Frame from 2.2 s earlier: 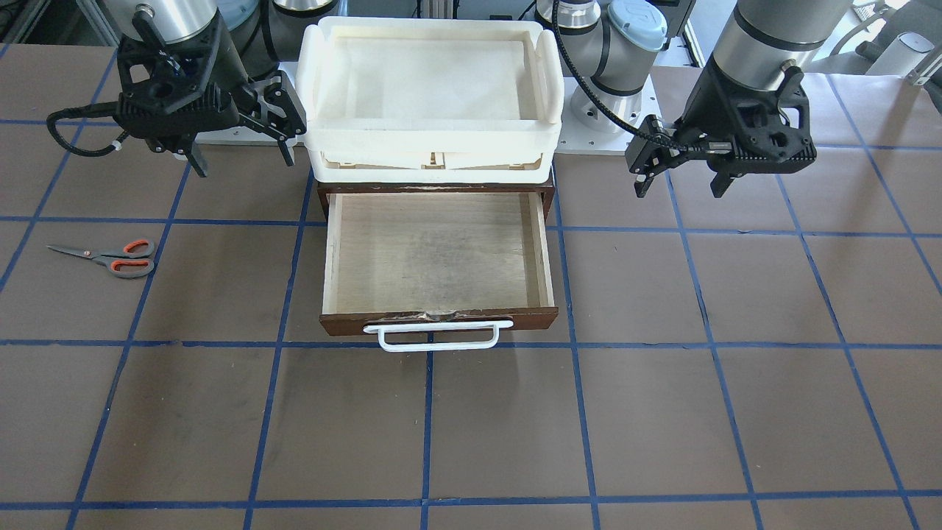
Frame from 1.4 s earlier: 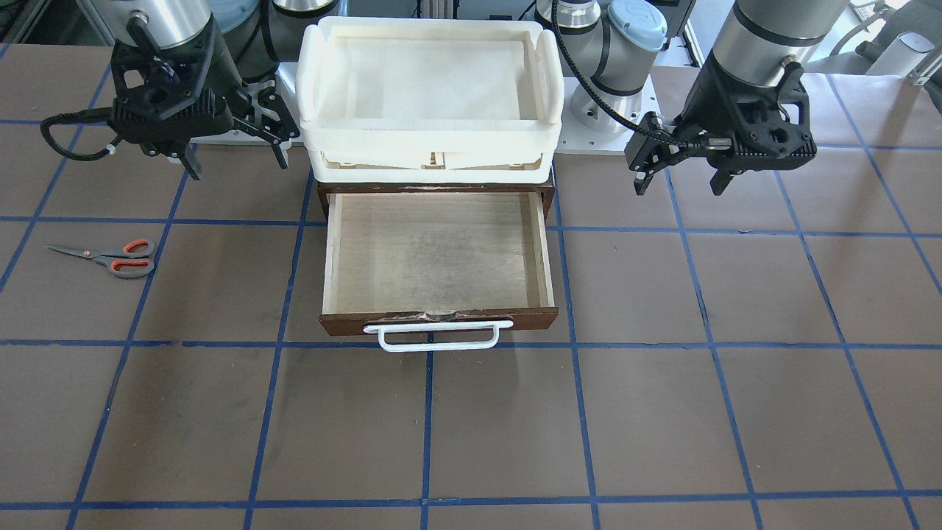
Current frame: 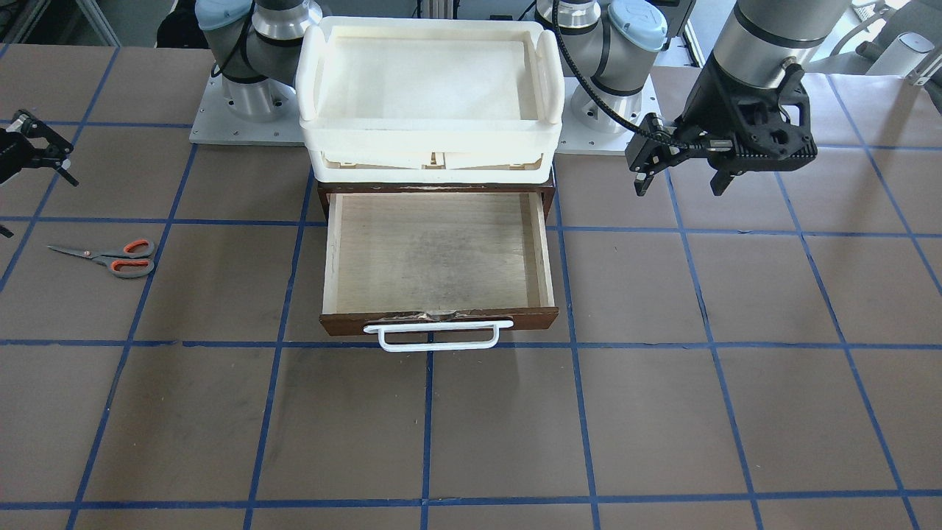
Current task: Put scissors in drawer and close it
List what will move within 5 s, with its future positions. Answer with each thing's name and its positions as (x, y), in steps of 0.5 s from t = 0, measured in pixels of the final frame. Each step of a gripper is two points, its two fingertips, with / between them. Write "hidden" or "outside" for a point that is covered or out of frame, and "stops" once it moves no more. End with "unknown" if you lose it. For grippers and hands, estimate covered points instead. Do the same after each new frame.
robot's right gripper: (63, 196)/(9, 244) (83, 227)/(53, 274) (94, 246)/(70, 289) (100, 241)/(79, 282) (107, 233)/(88, 274) (112, 233)/(95, 271) (108, 239)/(98, 263) (104, 246)/(99, 259) (90, 248)/(84, 260) (88, 249)/(82, 260) (80, 251)/(74, 263)

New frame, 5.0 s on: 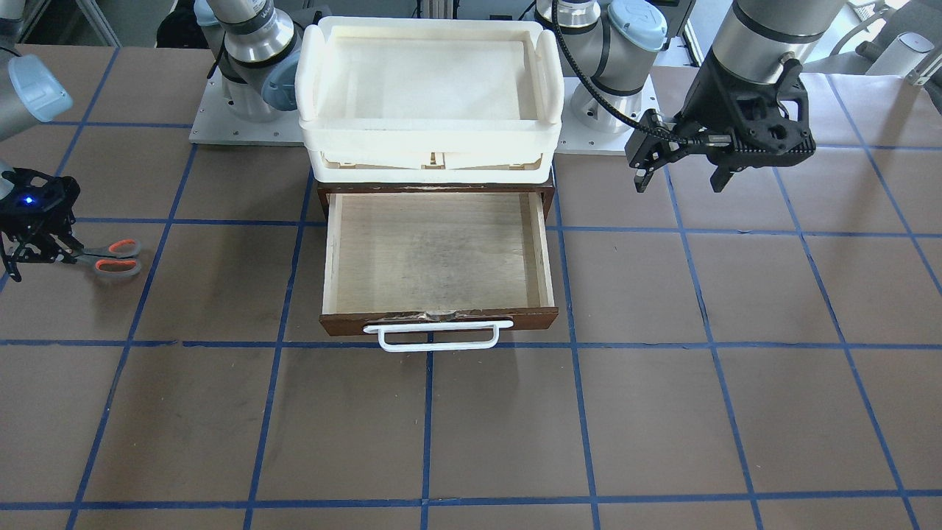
scissors with orange-grey handles: (94, 259) (122, 272) (149, 285) (178, 297) (294, 286) (410, 274) (460, 269) (460, 274) (458, 284) stops
robot's left gripper: (710, 187)/(641, 188) (711, 187)/(641, 187) (711, 187)/(641, 188) (712, 188)/(642, 188) (713, 188)/(644, 189) (713, 188)/(644, 189) (714, 189)/(645, 190) (713, 188)/(644, 189) (716, 188)/(647, 189) (727, 192)/(658, 195) (742, 211)/(672, 212)
robot's right gripper: (79, 251)/(73, 263) (58, 265)/(51, 278) (57, 289)/(49, 304) (178, 286)/(171, 303) (338, 265)/(334, 281) (431, 264)/(429, 278) (443, 263)/(441, 277) (443, 263)/(442, 277) (442, 244)/(437, 292) (413, 242)/(400, 296) (292, 211)/(246, 264)

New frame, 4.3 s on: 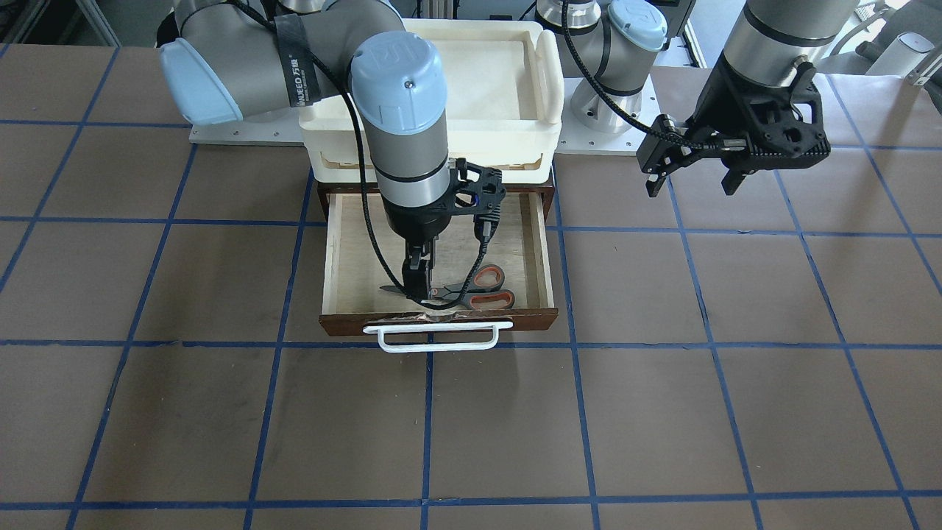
robot's left gripper: (722, 190)/(653, 192) (738, 203)/(670, 206) (739, 235)/(669, 236) (681, 283)/(609, 287) (598, 331)/(528, 336) (551, 367)/(485, 376) (525, 380)/(463, 389) (515, 375)/(455, 385) (515, 359)/(457, 370) (516, 345)/(458, 356) (515, 331)/(457, 342)
robot's right gripper: (432, 241)/(425, 295) (330, 228)/(296, 284) (259, 171)/(191, 213) (305, 161)/(227, 176) (319, 162)/(241, 171) (284, 161)/(203, 162) stops

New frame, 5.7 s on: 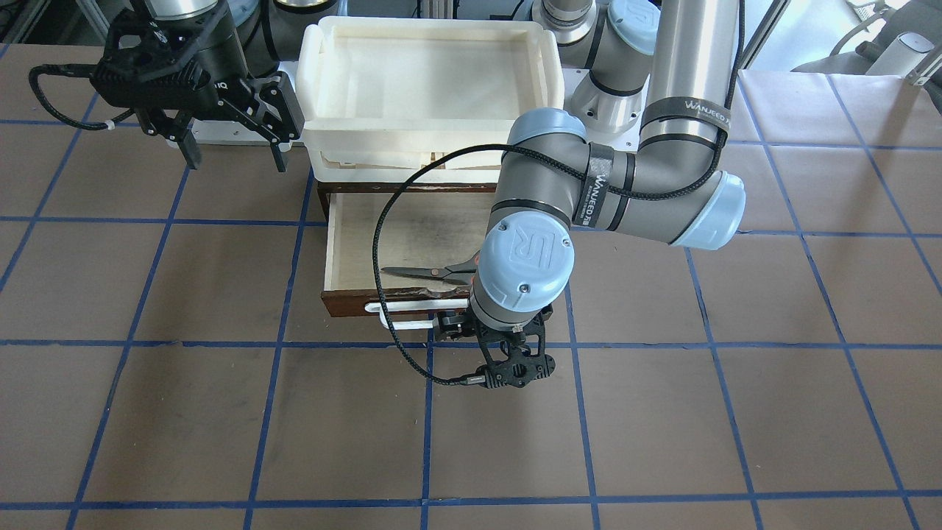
scissors with orange-grey handles: (456, 271) (456, 271) (456, 271) (456, 268) (456, 261) (456, 251) (456, 240) (456, 233) (456, 230) hidden hidden
wooden drawer with white handle: (437, 247) (437, 247) (437, 247) (437, 244) (437, 239) (437, 232) (437, 225) (437, 221) (437, 216) (437, 212) (437, 208)
robot's left gripper: (516, 321)/(458, 333) (514, 331)/(457, 345) (504, 324)/(448, 341) (505, 312)/(450, 329) (508, 302)/(452, 320) (508, 290)/(453, 308) (512, 276)/(456, 294) (514, 267)/(459, 285) (515, 254)/(461, 272) (511, 232)/(457, 249) (511, 221)/(457, 238)
robot's right gripper: (281, 168)/(202, 165) (280, 170)/(199, 167) (278, 169)/(197, 166) (278, 169)/(197, 166) (279, 168)/(199, 165) (281, 170)/(201, 167) (280, 165)/(200, 162) (280, 162)/(201, 159) (280, 165)/(201, 162) (267, 169)/(187, 164) (258, 168)/(178, 162)

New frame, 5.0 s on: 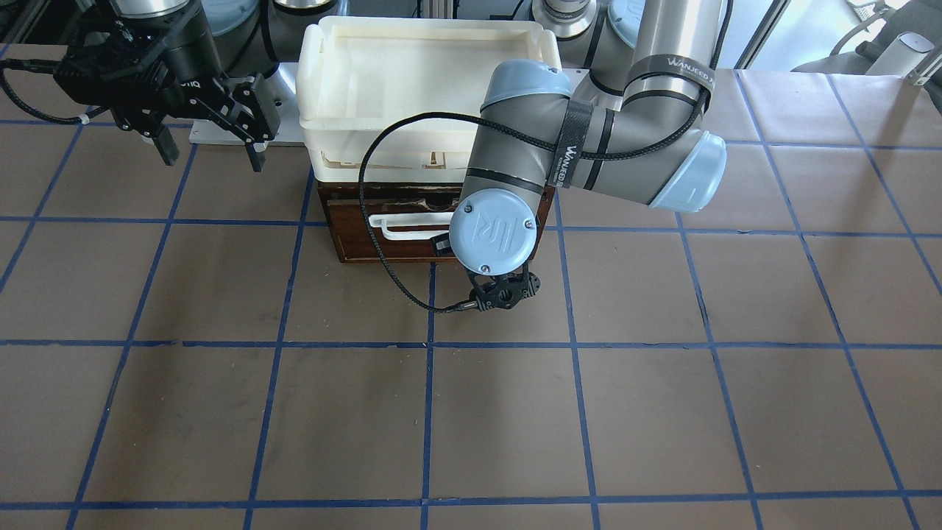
robot's left gripper: (511, 220)/(457, 238) (513, 216)/(459, 233) (514, 213)/(460, 230) (515, 209)/(461, 227) (522, 219)/(468, 238) (546, 270)/(488, 290) (594, 294)/(526, 306) (676, 297)/(603, 300) (719, 256)/(648, 258) (706, 220)/(637, 222) (709, 208)/(640, 211)

